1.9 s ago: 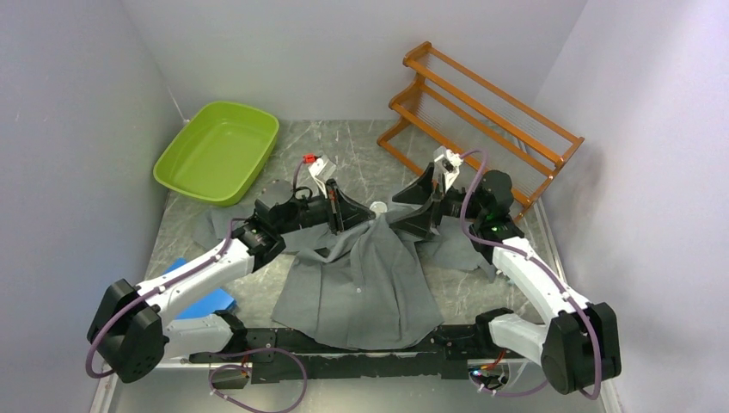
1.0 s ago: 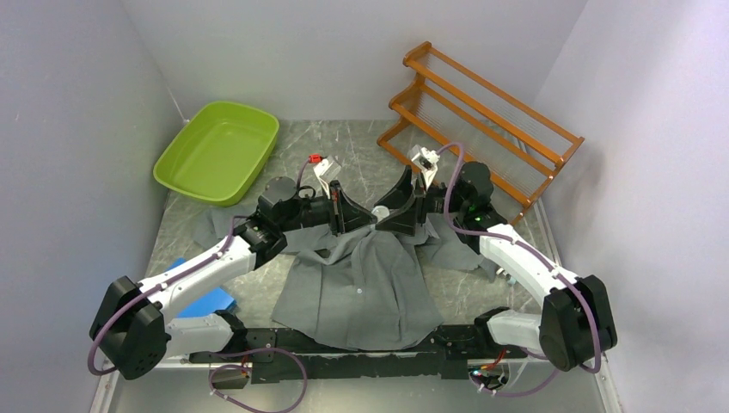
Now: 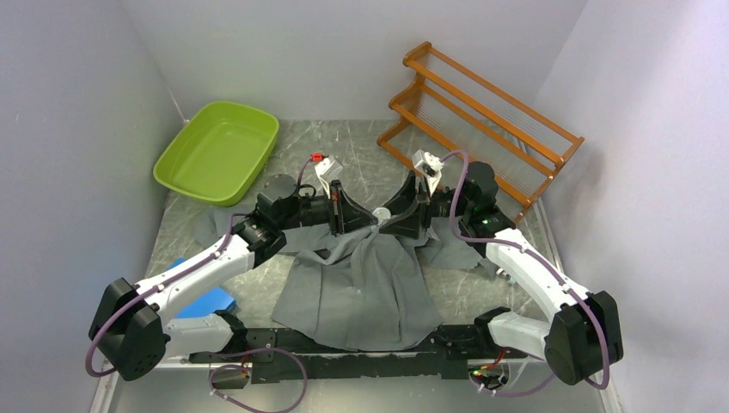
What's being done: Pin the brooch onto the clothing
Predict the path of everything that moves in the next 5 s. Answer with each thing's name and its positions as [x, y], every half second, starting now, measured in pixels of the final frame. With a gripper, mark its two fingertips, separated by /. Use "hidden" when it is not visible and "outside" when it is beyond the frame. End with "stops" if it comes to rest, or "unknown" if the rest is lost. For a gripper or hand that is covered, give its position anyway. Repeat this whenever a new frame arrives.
robot's right gripper: [379, 229]/[377, 212] [381, 223]/[381, 215] [382, 222]/[382, 217] [379, 218]/[379, 215] [379, 218]/[379, 214] [377, 214]/[378, 211] [377, 214]/[378, 212] [377, 214]/[378, 212] [377, 220]/[381, 198] [379, 223]/[387, 193] [384, 230]/[385, 210]

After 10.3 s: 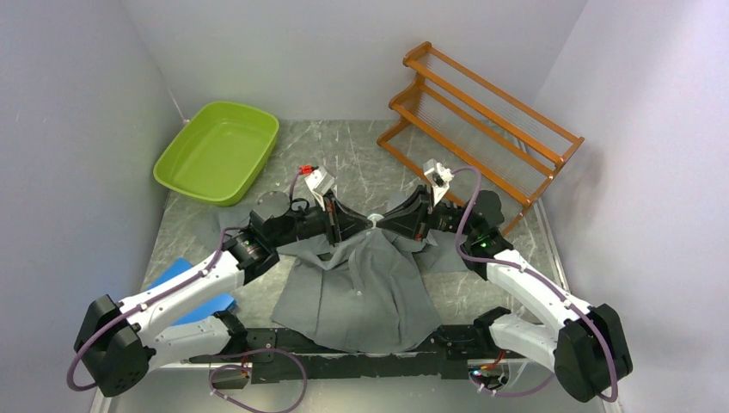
round patterned brooch: [375, 218] [372, 218] [370, 216] [371, 216] [371, 218] [374, 219] [377, 219] hidden [392, 254] stops
robot's left gripper: [371, 222]/[371, 222] [370, 223]/[370, 223] [368, 223]/[368, 223] [368, 220]/[368, 220] [369, 222]/[369, 222] [368, 227]/[368, 227] [370, 234]/[371, 234] [379, 233]/[402, 255] [347, 205]/[377, 220] [303, 226]/[330, 218] [321, 224]/[321, 224]
robot's right gripper: [376, 221]/[377, 219] [374, 220]/[375, 218] [373, 219]/[373, 217] [373, 216]/[374, 215] [375, 218]/[376, 216] [377, 212]/[391, 194] [396, 197]/[417, 196] [392, 204]/[410, 206] [398, 207]/[420, 210] [405, 217]/[428, 223] [407, 226]/[407, 227]

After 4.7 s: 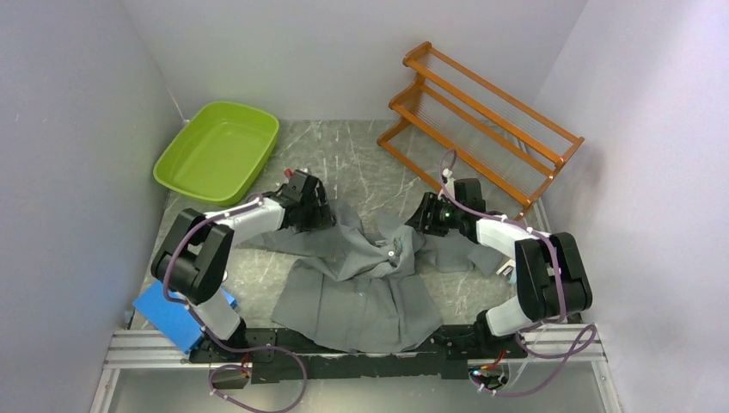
grey button-up shirt: [354, 274] [354, 272] [354, 269] [355, 266] [357, 263] [358, 254] [359, 244] [359, 242] [359, 242] [357, 245] [354, 252]
round patterned brooch: [392, 253] [388, 252] [390, 255] hidden hidden hidden [372, 200] [372, 200] [372, 200] [371, 209] [369, 226]
robot's left gripper: [311, 228]/[332, 222] [306, 218]/[306, 218] [296, 200]/[314, 192] [339, 211]/[345, 209] [314, 192]/[314, 192] [273, 155]/[273, 155] [256, 152]/[282, 140] [270, 251]/[292, 235] [284, 288]/[297, 276] [292, 283]/[292, 283] [275, 295]/[276, 295]
robot's right gripper: [405, 225]/[416, 228] [408, 212]/[408, 212] [420, 188]/[421, 188] [421, 195]/[421, 195] [421, 183]/[421, 183] [422, 163]/[423, 163] [417, 152]/[438, 158] [421, 213]/[443, 222] [425, 250]/[435, 258] [424, 263]/[424, 263] [434, 279]/[434, 279]

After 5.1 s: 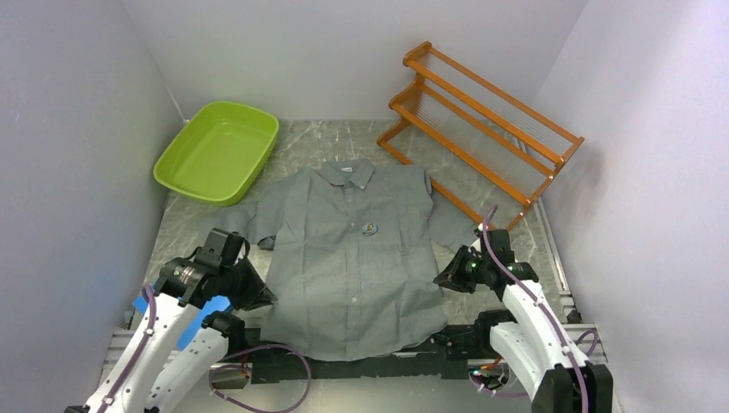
robot's left gripper: [271, 301]/[275, 298] [259, 288]/[287, 271] [292, 224]/[301, 220] [314, 187]/[314, 187] [314, 170]/[315, 170] [287, 172]/[307, 163] [236, 238]/[261, 217] [218, 271]/[237, 244] [218, 275]/[228, 258] [220, 278]/[226, 266] [214, 282]/[220, 268]
robot's right gripper: [435, 279]/[438, 281] [420, 256]/[438, 266] [399, 219]/[417, 224] [391, 209]/[411, 215] [392, 194]/[414, 200] [387, 197]/[407, 201] [380, 229]/[398, 233] [381, 232]/[398, 234] [380, 237]/[394, 239] stops

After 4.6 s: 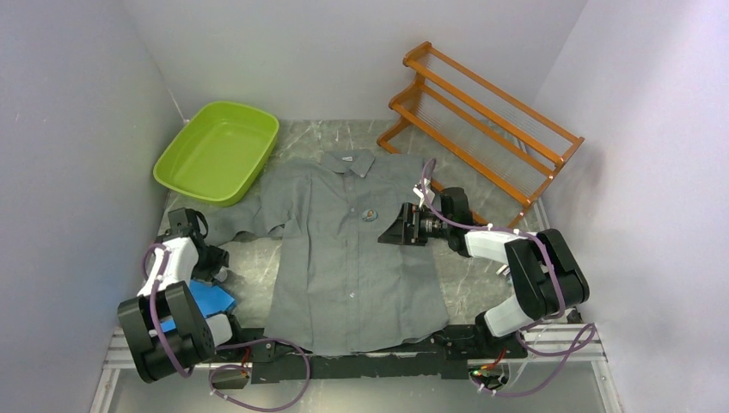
round white brooch: [221, 274] [234, 271] [248, 267] [261, 264] [274, 261] [288, 258] [301, 254] [315, 251] [328, 248] [341, 245] [355, 241]
robot's left gripper: [218, 282]/[225, 267] [214, 282]/[220, 269] [223, 267]/[227, 259] [225, 261]/[230, 252] [231, 253]/[235, 247] [233, 250]/[233, 250] [248, 245]/[248, 245] [286, 243]/[286, 243] [333, 243]/[333, 243] [356, 245]/[356, 245] [337, 245]/[359, 244]
robot's right gripper: [379, 239]/[392, 241] [379, 239]/[393, 241] [379, 239]/[393, 241] [379, 240]/[393, 243] [378, 241]/[393, 244] [378, 241]/[393, 243] [379, 237]/[395, 238] [365, 244]/[379, 241] [355, 246]/[364, 244] [358, 247]/[360, 247] [360, 246]/[361, 246]

